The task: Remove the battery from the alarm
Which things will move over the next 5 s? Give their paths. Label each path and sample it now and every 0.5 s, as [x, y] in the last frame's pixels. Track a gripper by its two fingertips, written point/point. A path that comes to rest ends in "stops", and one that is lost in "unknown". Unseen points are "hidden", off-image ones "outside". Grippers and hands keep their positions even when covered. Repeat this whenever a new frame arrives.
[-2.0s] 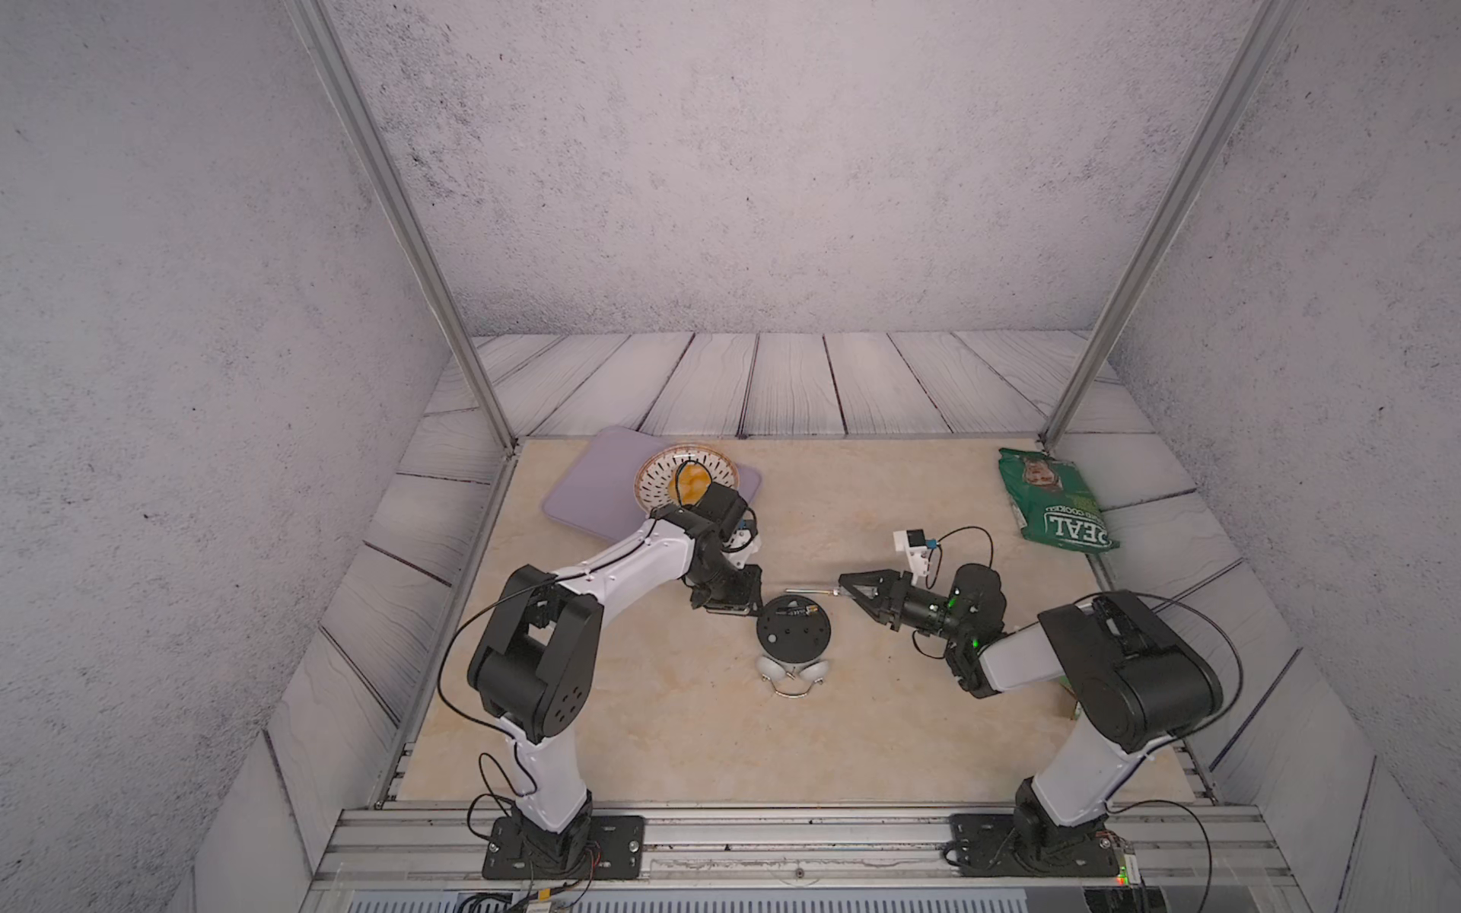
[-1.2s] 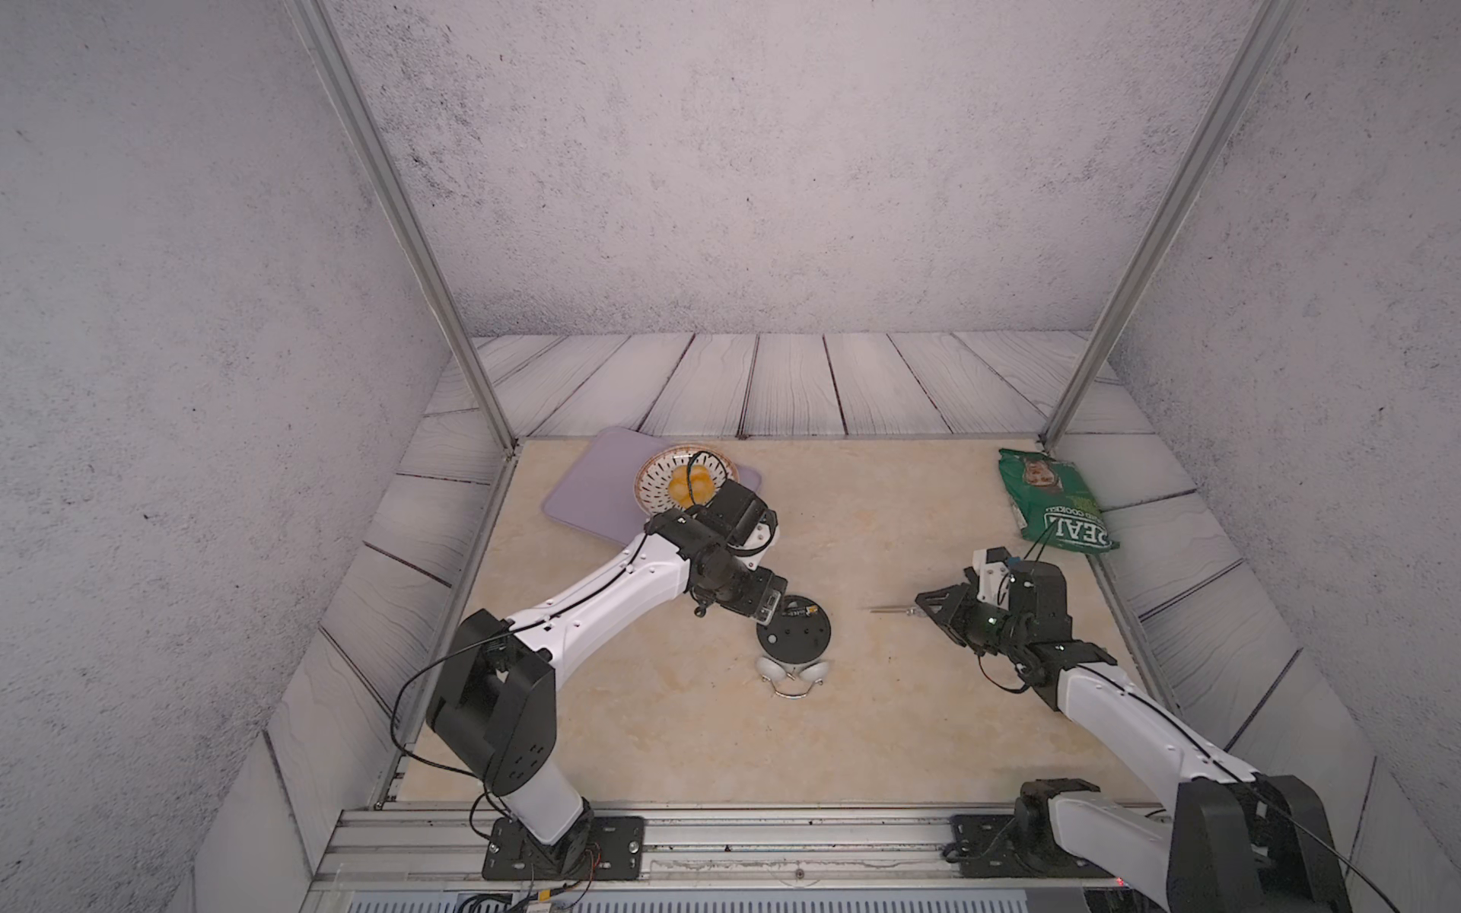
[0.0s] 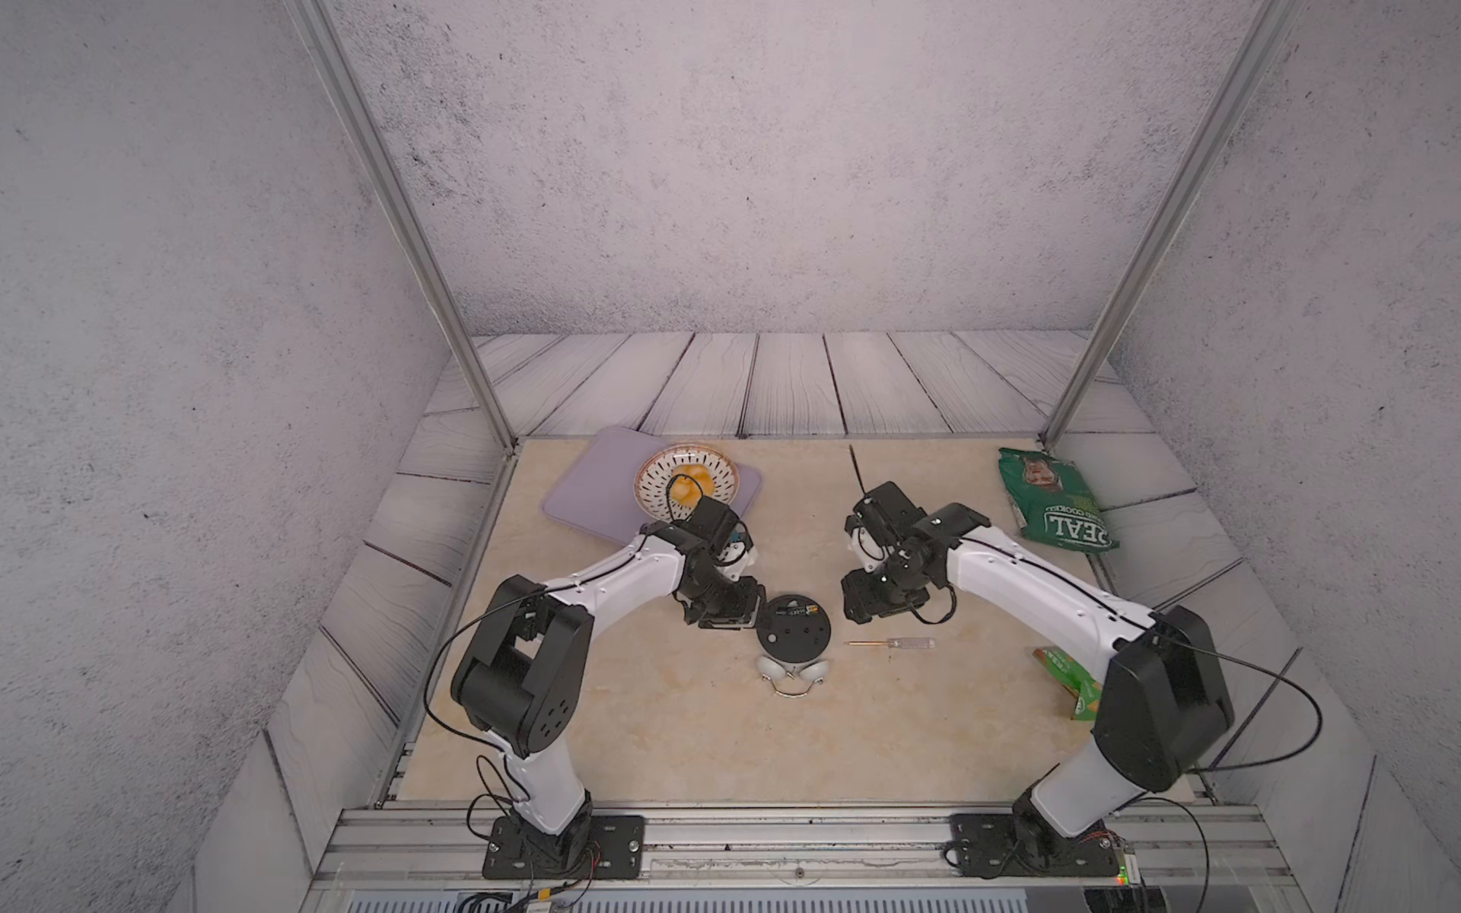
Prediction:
black and copper battery: [797, 607] hidden hidden hidden hidden hidden hidden [854, 619] [854, 619] hidden hidden
robot's left gripper: [740, 627]/[769, 626] [714, 639]/[741, 629] [717, 637]/[744, 627] [718, 637]/[744, 627] [713, 639]/[740, 629] [715, 643]/[748, 640] [721, 641]/[761, 644] [694, 636]/[734, 627] [696, 638]/[736, 629] [699, 636]/[738, 627] [709, 633]/[746, 621]
robot's right gripper: [847, 615]/[879, 606] [800, 615]/[820, 598] [799, 619]/[813, 605] [802, 623]/[807, 618] [806, 619]/[811, 613] [884, 624]/[892, 622] [875, 622]/[892, 620] [812, 598]/[834, 589] [790, 606]/[807, 599] [808, 613]/[817, 611] [832, 623]/[840, 626]

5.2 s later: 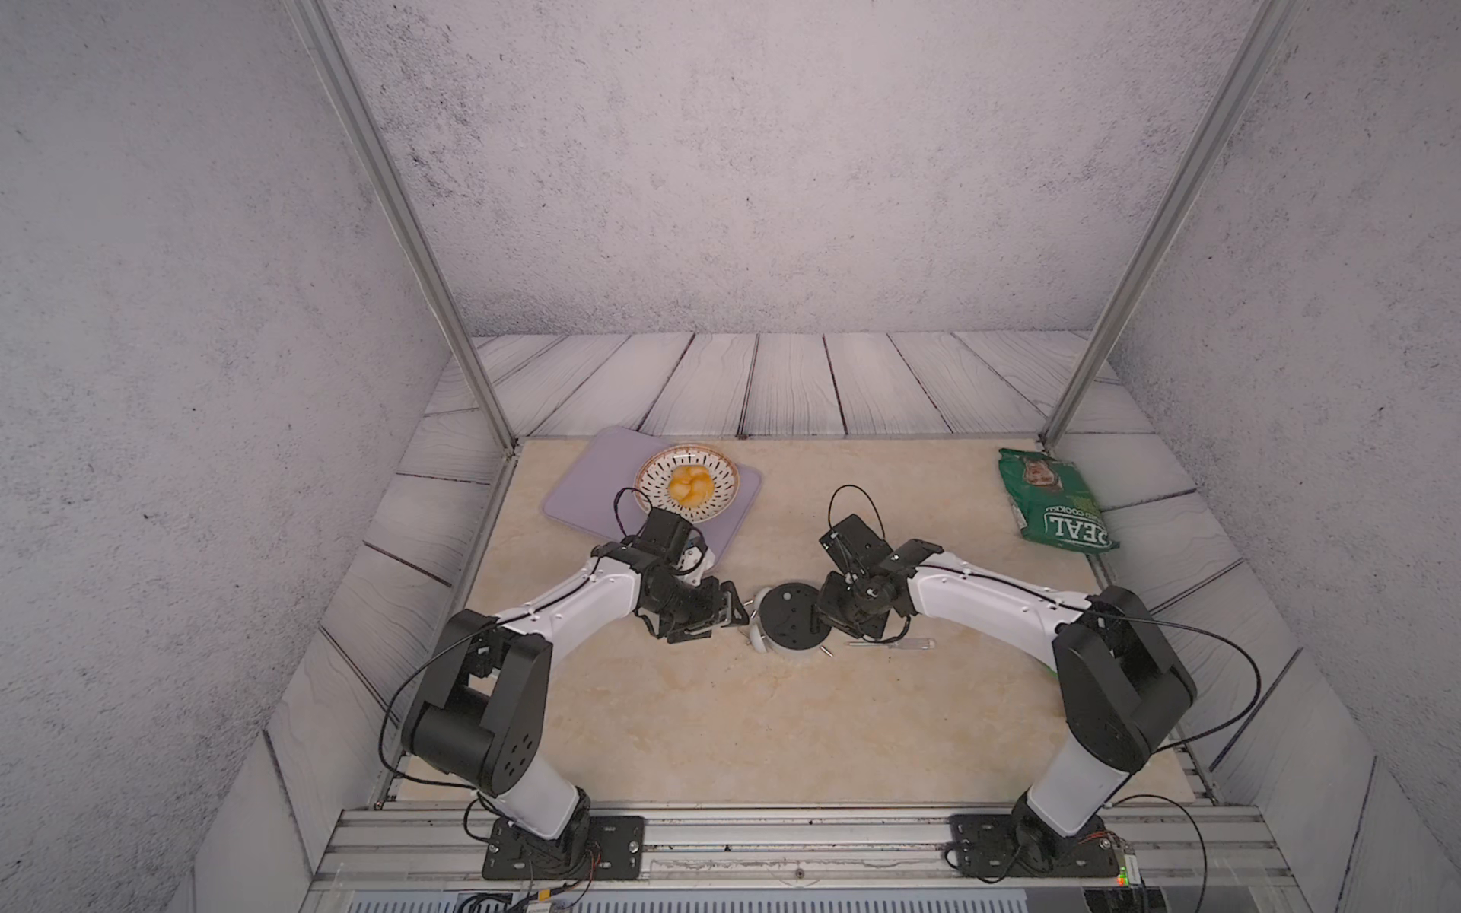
black battery cover: hidden hidden [974, 582] [972, 581] [970, 580] [966, 580] [945, 580] [868, 603] [828, 612] stops
robot's left gripper: [710, 633]/[747, 621] [707, 625]/[747, 615] [712, 604]/[760, 596] [731, 603]/[780, 605] [746, 602]/[794, 611] [744, 601]/[792, 611] [725, 601]/[772, 598] [748, 609]/[778, 602] [755, 610]/[782, 602] stops
robot's right gripper: [827, 617]/[836, 622] [888, 571]/[915, 578] [972, 575]/[993, 584] [983, 566]/[995, 574] [972, 573]/[981, 579] [971, 580]/[973, 582] [950, 579]/[952, 580] [864, 613]/[865, 614] [829, 610]/[830, 611] stops

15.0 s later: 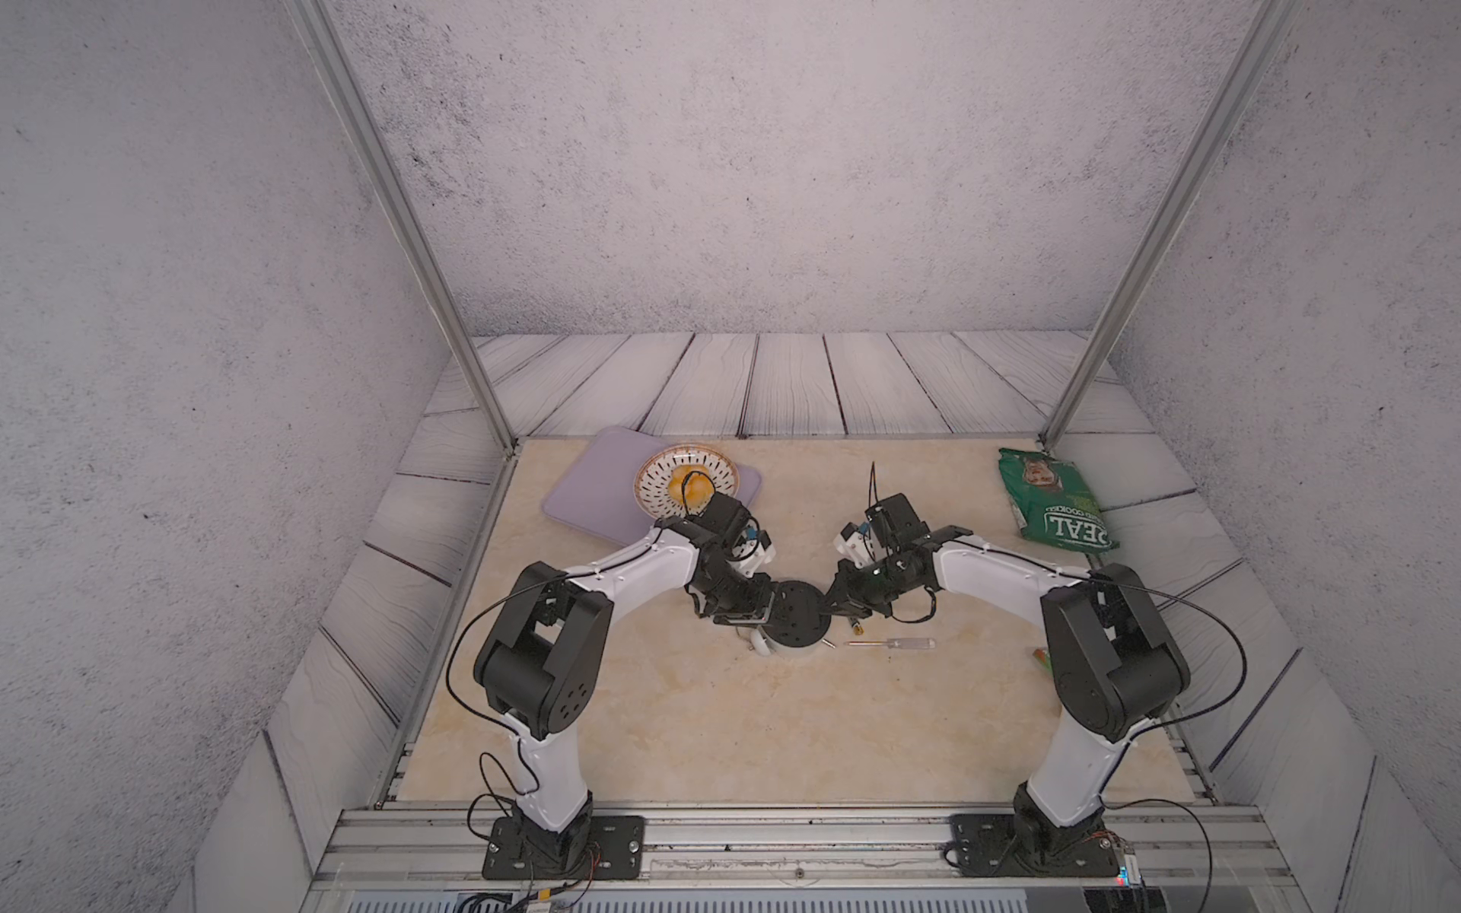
white twin-bell alarm clock: [792, 616] [793, 616] [794, 616] [794, 616] [793, 616] [792, 616] [792, 616] [792, 616] [778, 598] [765, 598] [763, 599]
black battery cover: [817, 607] [817, 607] [817, 607] [817, 607] [817, 607] [817, 607] [817, 607] [817, 607] [801, 589] [783, 589] [782, 591]
robot's left gripper: [758, 624]/[788, 624] [758, 625]/[788, 625] [760, 626]/[790, 626] [757, 617]/[788, 618] [759, 621]/[789, 621] [757, 621]/[788, 620] [713, 623]/[733, 612] [742, 627]/[753, 619] [732, 603]/[733, 601] [724, 595]/[725, 594] [721, 594]/[722, 592]
robot's right gripper: [819, 610]/[820, 611] [817, 610]/[819, 610] [815, 609]/[825, 613] [826, 612]/[842, 615] [821, 609]/[837, 612] [820, 610]/[832, 613] [847, 598]/[874, 599] [830, 620]/[857, 615] [797, 635]/[826, 609] [757, 645]/[780, 596] [743, 616]/[770, 579]

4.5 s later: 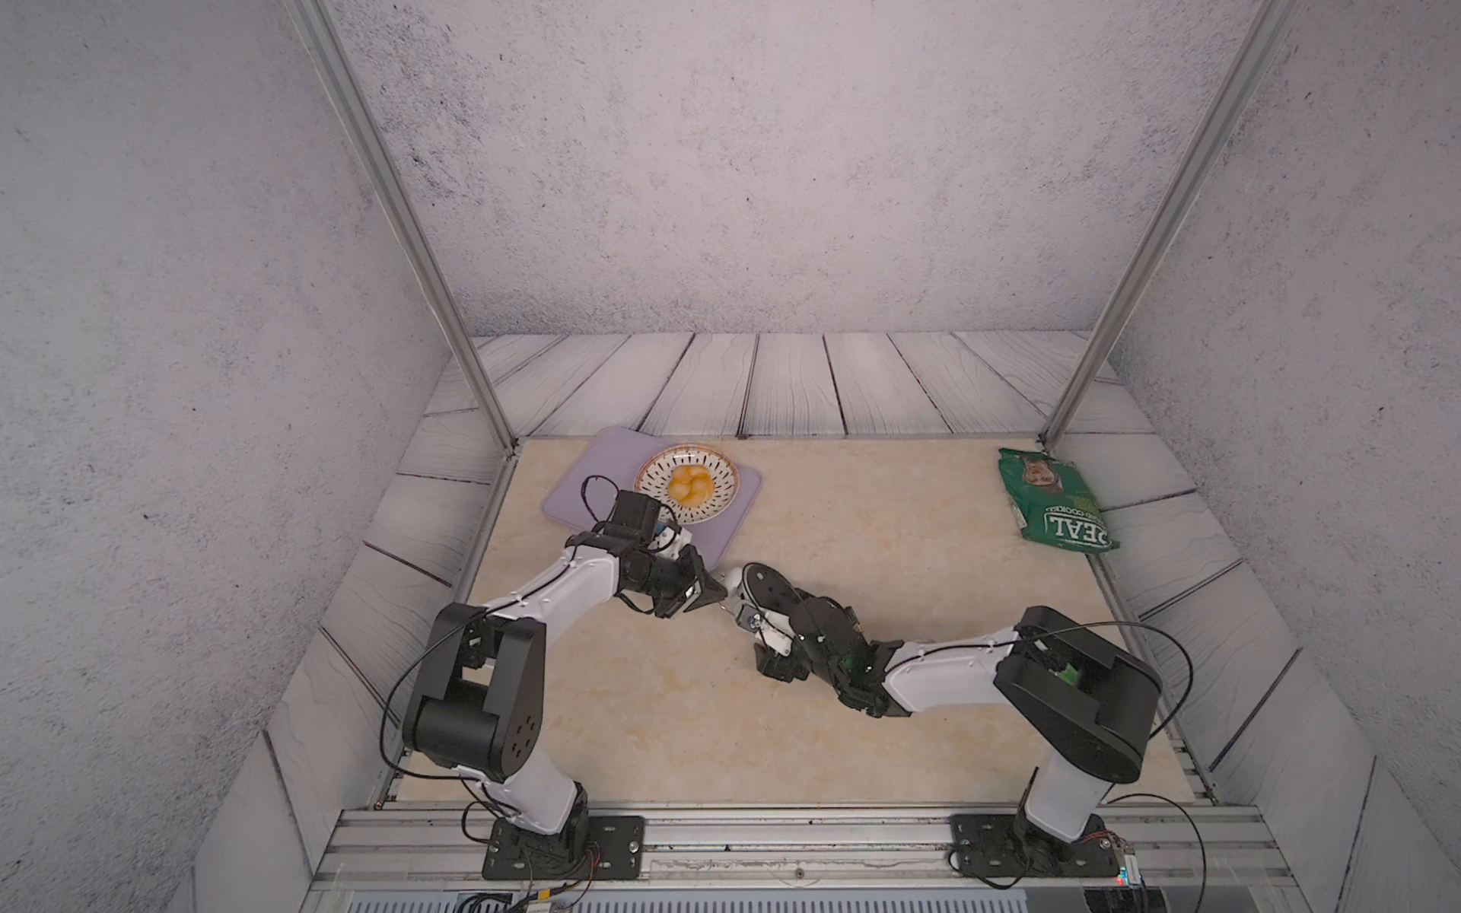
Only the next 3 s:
robot's left gripper: [724, 595]/[725, 594] [721, 594]/[722, 592] [720, 596]/[721, 595] [703, 599]/[722, 580] [625, 558]/[676, 545] [614, 573]/[668, 565] [601, 573]/[662, 565]
robot's right gripper: [757, 645]/[780, 596] [743, 616]/[770, 579] [737, 619]/[764, 582] [742, 616]/[764, 587] [755, 604]/[779, 590] [761, 577]/[784, 589] [805, 561]/[837, 580]

